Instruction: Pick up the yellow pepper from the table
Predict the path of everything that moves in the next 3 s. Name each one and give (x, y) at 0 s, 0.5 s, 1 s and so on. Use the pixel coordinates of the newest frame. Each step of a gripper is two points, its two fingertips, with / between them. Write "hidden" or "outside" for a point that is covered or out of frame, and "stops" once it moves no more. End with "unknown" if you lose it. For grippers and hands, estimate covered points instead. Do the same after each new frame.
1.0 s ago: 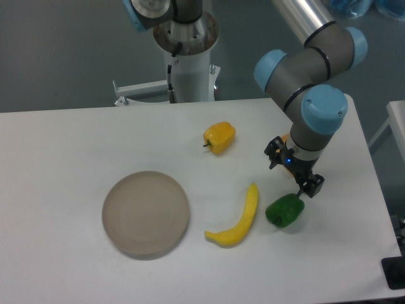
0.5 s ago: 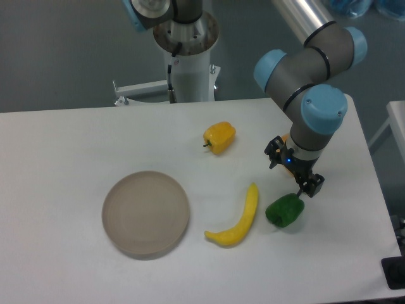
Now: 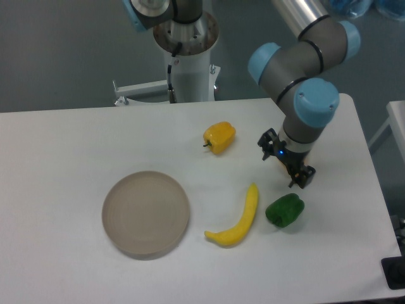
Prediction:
yellow pepper: (220, 137) (220, 137) (220, 137) (220, 137) (220, 137) (222, 138) (232, 141)
gripper: (294, 186)/(269, 161) (260, 151)/(238, 128) (235, 137)/(216, 114) (232, 140)/(212, 117) (227, 144)/(208, 123) (227, 144)/(218, 134) (241, 148)/(232, 137)

